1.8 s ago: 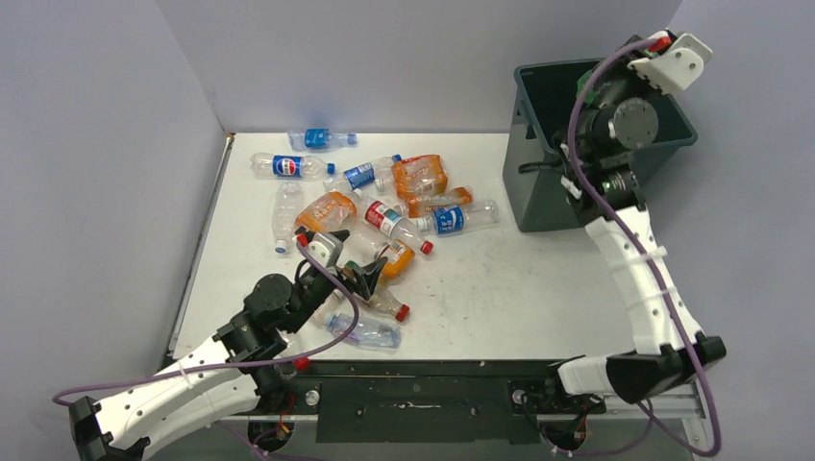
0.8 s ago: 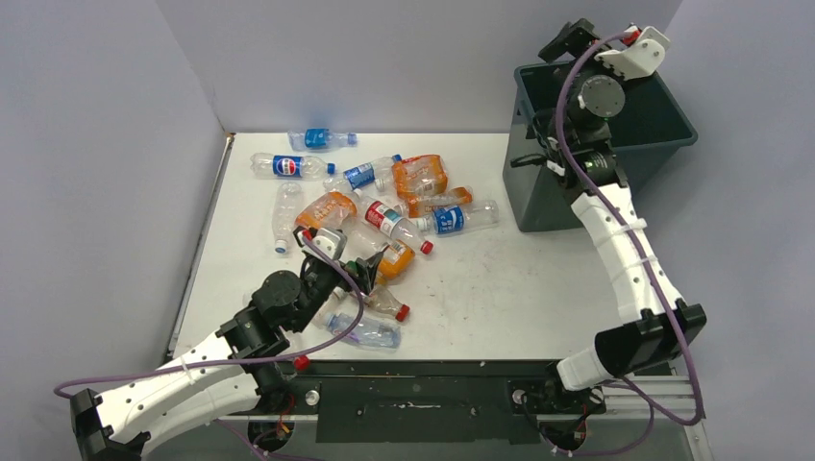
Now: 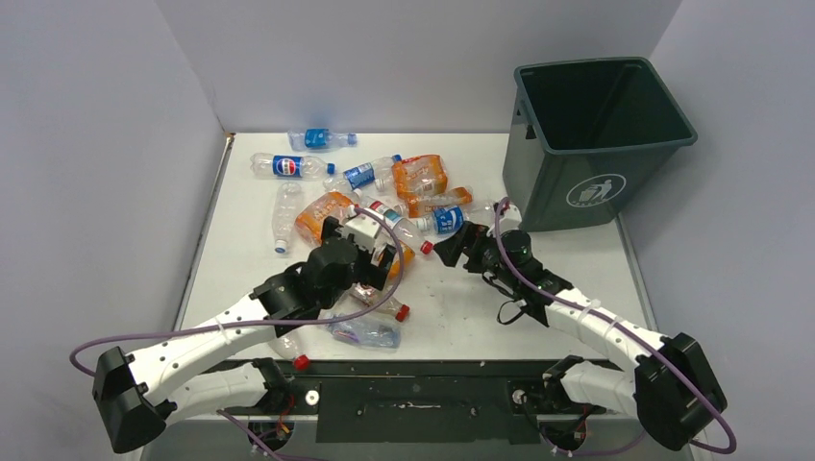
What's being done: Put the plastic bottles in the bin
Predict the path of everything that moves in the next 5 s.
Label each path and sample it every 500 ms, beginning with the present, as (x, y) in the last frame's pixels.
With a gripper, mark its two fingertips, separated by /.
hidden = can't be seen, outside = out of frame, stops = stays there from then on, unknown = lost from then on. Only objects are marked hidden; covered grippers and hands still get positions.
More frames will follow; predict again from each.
small clear bottle with red cap: (378, 301) (378, 301) (377, 299) (375, 295) (386, 288) (403, 281) (407, 283) (407, 285) (408, 281) (410, 276) (438, 246)
robot's left gripper: (350, 239)/(388, 258) (332, 246)/(371, 259) (336, 254)/(373, 267) (337, 254)/(374, 268) (339, 255)/(376, 269) (376, 249)/(397, 290) (384, 256)/(387, 301) (390, 258)/(391, 289) (390, 261)/(395, 286) (410, 277)/(423, 297) (414, 274)/(426, 292)
robot's right gripper: (435, 246)/(464, 249) (400, 309)/(425, 297) (393, 317)/(417, 300) (392, 309)/(409, 297) (406, 308)/(418, 299) (427, 295)/(442, 285) (431, 305)/(444, 294) (425, 305)/(437, 293) (416, 290)/(443, 265) (433, 242)/(458, 217) (413, 238)/(436, 221)

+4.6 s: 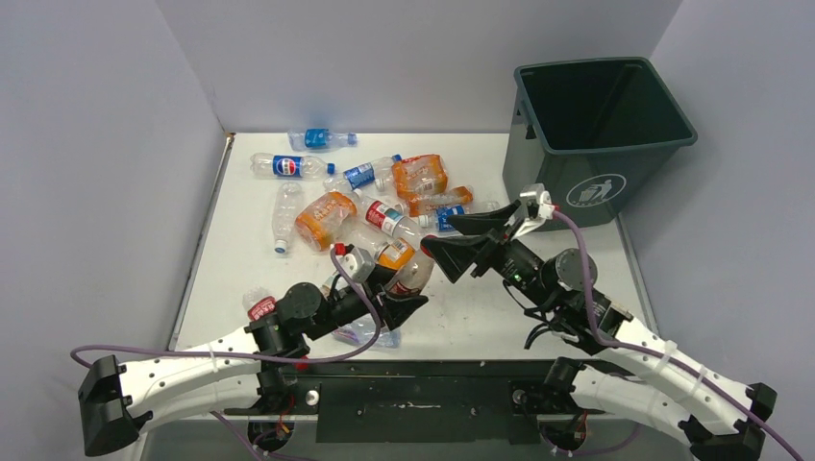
small clear bottle with red cap: (410, 275) (448, 235) (486, 195) (567, 125) (607, 85) hidden hidden hidden hidden hidden hidden
robot's left gripper: (414, 276)/(427, 295) (414, 273)/(425, 291) (389, 249)/(416, 282) (290, 212)/(339, 221) (287, 215)/(336, 226) (295, 217)/(343, 229) (315, 221)/(359, 240) (354, 235)/(389, 265) (365, 240)/(397, 273) (368, 243)/(399, 277) (371, 245)/(401, 280)
robot's right gripper: (423, 238)/(447, 216) (407, 240)/(428, 224) (415, 226)/(428, 218) (588, 94)/(610, 105) (625, 64)/(641, 81) (527, 45)/(569, 70) (438, 211)/(471, 215) (441, 269)/(471, 271) (429, 262)/(457, 263) (420, 241)/(440, 244) (421, 244)/(430, 245)

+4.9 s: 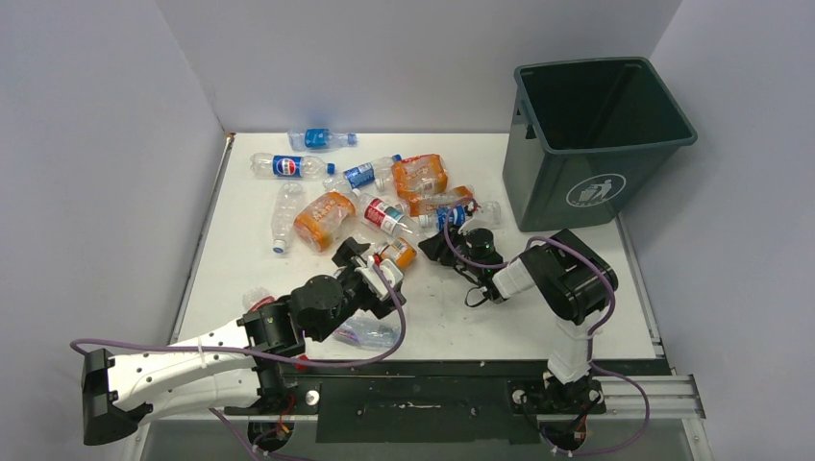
large water bottle with red label and red cap: (391, 220) (406, 214) (417, 218) (411, 262) (411, 263) (409, 258) (406, 254) (405, 251) (407, 251) (412, 245) (459, 198)
robot's left gripper: (371, 245)/(401, 280) (367, 243)/(398, 278) (368, 250)/(390, 286) (381, 239)/(391, 274) (389, 237)/(394, 269) (389, 241)/(394, 260) (395, 252)/(409, 273) (412, 267)/(425, 286) (413, 268)/(426, 286) (411, 269)/(426, 289) (356, 216)/(395, 248)
robot's right gripper: (421, 244)/(430, 245) (433, 238)/(444, 238) (456, 240)/(469, 237) (456, 272)/(467, 265) (454, 272)/(465, 265) (444, 276)/(469, 255) (460, 236)/(485, 212) (438, 210)/(459, 188) (410, 218)/(427, 194) (400, 213)/(406, 205) (468, 144)/(484, 139)

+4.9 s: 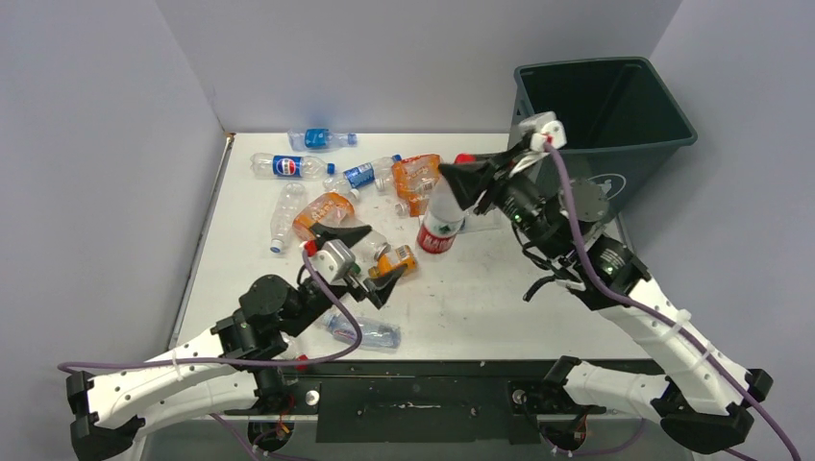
large water bottle with red label and red cap: (444, 210) (551, 124) (608, 80) (593, 99) hidden hidden hidden hidden hidden hidden hidden
small orange juice bottle with gold cap: (395, 264) (395, 264) (395, 264) (395, 264) (395, 264) (395, 264) (395, 264) (394, 263) (392, 262) (409, 236) (414, 235)
robot's left gripper: (372, 227)/(406, 263) (315, 219)/(360, 238) (325, 223)/(369, 244) (328, 225)/(372, 247) (325, 224)/(369, 245) (335, 229)/(375, 254) (344, 232)/(382, 259) (350, 236)/(387, 264) (353, 237)/(389, 266) (340, 233)/(381, 257) (358, 239)/(386, 263)
robot's right gripper: (442, 163)/(457, 156) (579, 71)/(598, 79) (663, 37)/(675, 53) (638, 43)/(665, 78) (533, 21)/(573, 45) (423, 226)/(455, 224) (408, 260)/(433, 261) (395, 257)/(418, 261) (395, 256)/(407, 259) (415, 232)/(426, 229) (426, 229)/(433, 220)

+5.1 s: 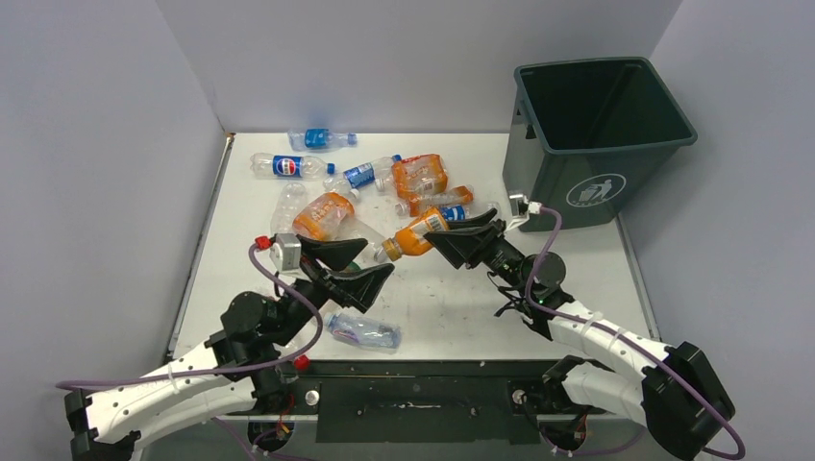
small orange juice bottle with gold cap: (415, 236) (425, 234) (425, 236) (424, 274) (423, 311) (426, 304) (435, 302) (438, 280) (444, 266) (450, 253) (450, 255)
robot's left gripper: (367, 239)/(393, 262) (390, 238)/(404, 256) (405, 248)/(409, 257) (386, 239)/(394, 254) (398, 301)/(396, 319) (406, 292)/(404, 312) (414, 293)/(412, 311) (415, 268)/(416, 315) (427, 250)/(433, 288) (446, 260)/(446, 299) (452, 267)/(453, 288)
robot's right gripper: (427, 232)/(432, 223) (437, 234)/(437, 221) (437, 236)/(437, 223) (445, 248)/(461, 218) (448, 282)/(457, 240) (433, 310)/(439, 272) (418, 325)/(427, 287) (418, 301)/(428, 274) (426, 265)/(430, 243) (433, 256)/(435, 236) (432, 260)/(435, 239)

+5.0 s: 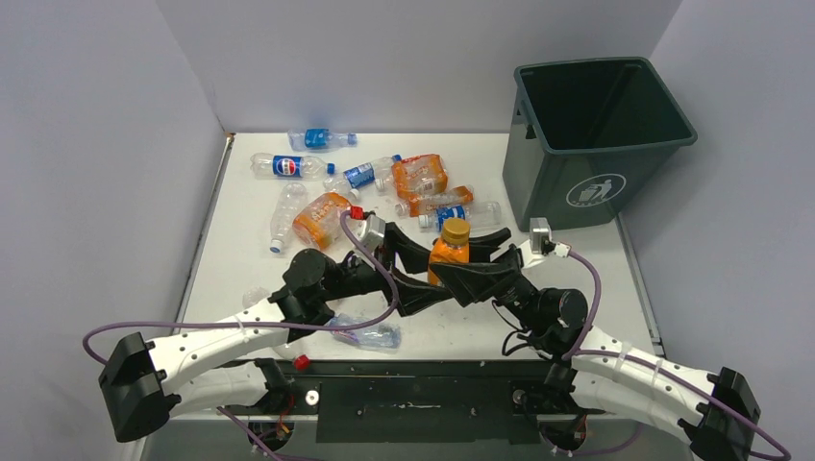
small orange juice bottle with gold cap: (450, 255) (450, 255) (438, 264) (448, 253) (523, 172) (600, 83) hidden hidden (576, 145) stops
robot's left gripper: (451, 264)/(453, 290) (452, 270)/(453, 291) (436, 275)/(438, 296) (422, 260)/(435, 297) (312, 200)/(359, 214) (309, 218)/(354, 233) (317, 221)/(361, 238) (312, 221)/(356, 236) (313, 221)/(357, 237) (320, 222)/(363, 240) (322, 222)/(365, 241)
robot's right gripper: (432, 260)/(435, 239) (423, 262)/(435, 232) (420, 242)/(446, 212) (424, 236)/(437, 223) (537, 125)/(561, 128) (637, 43)/(653, 60) (591, 27)/(623, 59) (469, 85)/(507, 94) (393, 250)/(421, 240) (377, 257)/(402, 246) (369, 253)/(394, 240)

